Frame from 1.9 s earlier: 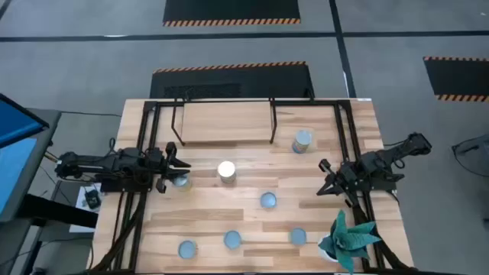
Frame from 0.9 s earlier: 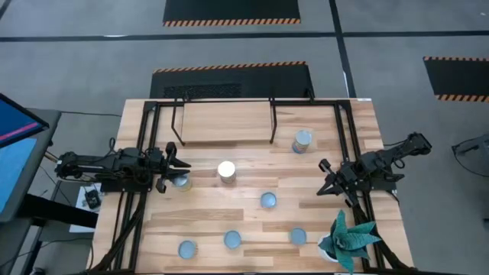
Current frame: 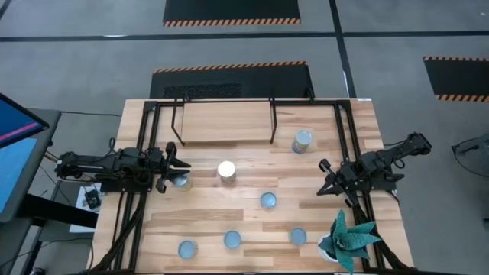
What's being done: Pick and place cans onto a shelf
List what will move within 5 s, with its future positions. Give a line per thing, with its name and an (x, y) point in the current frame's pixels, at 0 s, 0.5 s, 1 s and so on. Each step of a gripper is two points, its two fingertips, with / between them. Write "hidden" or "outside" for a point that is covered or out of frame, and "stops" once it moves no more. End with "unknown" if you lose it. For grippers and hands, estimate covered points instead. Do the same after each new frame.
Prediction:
robot's right gripper: (317, 196)/(316, 194) (317, 196)/(316, 194) (317, 196)/(316, 194) (317, 196)/(316, 194) (318, 195)/(316, 194) (329, 187)/(328, 185) (319, 134)/(320, 132) (319, 104)/(320, 104) (309, 108)/(310, 107) (302, 117)/(303, 116) (302, 131)/(305, 126)

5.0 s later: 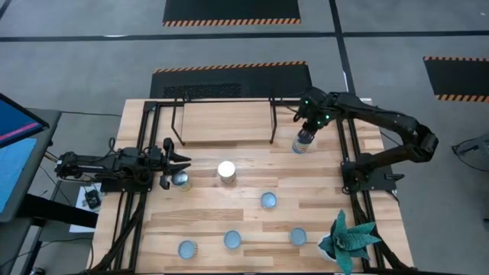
blue and orange labelled can: (302, 141) (302, 141) (302, 141) (302, 141) (300, 142) (296, 143) (292, 144) (271, 141) (246, 137) (234, 132) (235, 123)
robot's right gripper: (302, 131)/(305, 126) (304, 134)/(310, 128) (306, 138)/(312, 132) (306, 136)/(312, 131) (307, 139)/(314, 134) (307, 139)/(310, 136) (302, 138)/(302, 138) (282, 143)/(282, 143) (254, 132)/(254, 132) (234, 117)/(234, 117) (235, 113)/(235, 113)

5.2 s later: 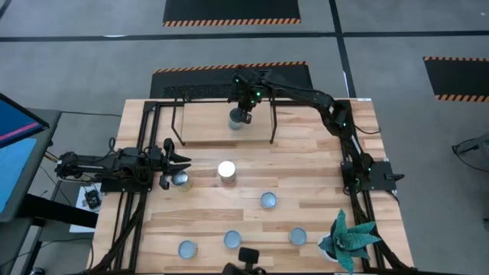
blue and orange labelled can: (237, 118) (240, 121) (240, 121) (237, 120) (221, 115) (217, 115) (214, 116) stops
robot's left gripper: (191, 161)/(191, 165) (191, 161)/(191, 165) (191, 163)/(191, 167) (191, 163)/(191, 167) (191, 163)/(191, 167) (191, 164)/(191, 168) (191, 164)/(191, 168) (185, 143)/(186, 147) (174, 122)/(177, 126) (216, 109)/(217, 112) (233, 105)/(234, 107)
robot's right gripper: (238, 109)/(238, 109) (240, 110)/(241, 107) (250, 114)/(251, 110) (248, 122)/(248, 120) (231, 112)/(231, 110) (230, 113)/(231, 110) (218, 122)/(218, 119) (246, 138)/(246, 135) (282, 151)/(282, 148) (300, 159)/(301, 155) (298, 171)/(299, 167)

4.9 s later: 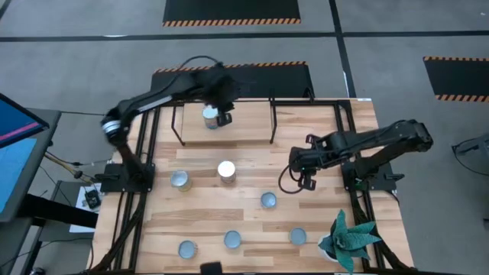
blue and orange labelled can: (212, 117) (212, 117) (211, 117) (208, 119) (205, 121) (203, 122) (201, 123) (199, 123) (198, 124) (196, 126) (194, 126)
robot's left gripper: (233, 106)/(233, 108) (234, 108)/(234, 108) (226, 107)/(226, 107) (218, 109)/(218, 109) (212, 115)/(212, 115) (228, 115)/(228, 115) (203, 116)/(203, 116) (215, 110)/(215, 110) (212, 103)/(212, 103) (206, 114)/(206, 114) (223, 119)/(223, 119)
robot's right gripper: (299, 168)/(300, 165) (296, 175)/(296, 172) (290, 177)/(290, 173) (288, 177)/(289, 173) (289, 177)/(289, 173) (289, 177)/(289, 173) (292, 186)/(292, 182) (293, 191)/(293, 187) stops

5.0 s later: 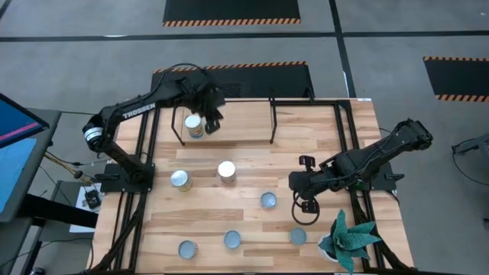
pale can with shiny lid: (227, 172) (227, 172) (227, 172) (228, 173) (229, 173) (231, 148) (232, 122) (217, 113) (206, 106) stops
robot's left gripper: (223, 119)/(223, 119) (221, 159)/(221, 159) (225, 153)/(225, 159) (225, 160)/(226, 166) (227, 165)/(227, 165) (230, 157)/(230, 157) (227, 111)/(227, 111) (199, 87)/(199, 87) (200, 98)/(200, 98) (201, 101)/(201, 101) (202, 100)/(203, 101)

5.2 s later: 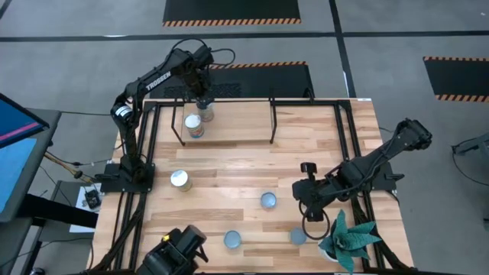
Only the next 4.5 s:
pale can with shiny lid: (206, 110) (205, 111) (202, 110) (197, 110) hidden hidden (195, 109) stops
yellow and green labelled can: (181, 180) (181, 180) (181, 180) (181, 180) (181, 180) (181, 180) (181, 180) (180, 175) (169, 151) (162, 136)
robot's left gripper: (202, 98)/(204, 100) (218, 106)/(218, 109) (218, 112)/(218, 114) (207, 109)/(207, 111) (220, 111)/(220, 114) (195, 151)/(195, 154) (171, 169)/(172, 172) (181, 182)/(181, 185) (181, 182)/(181, 185) (172, 156)/(174, 158)

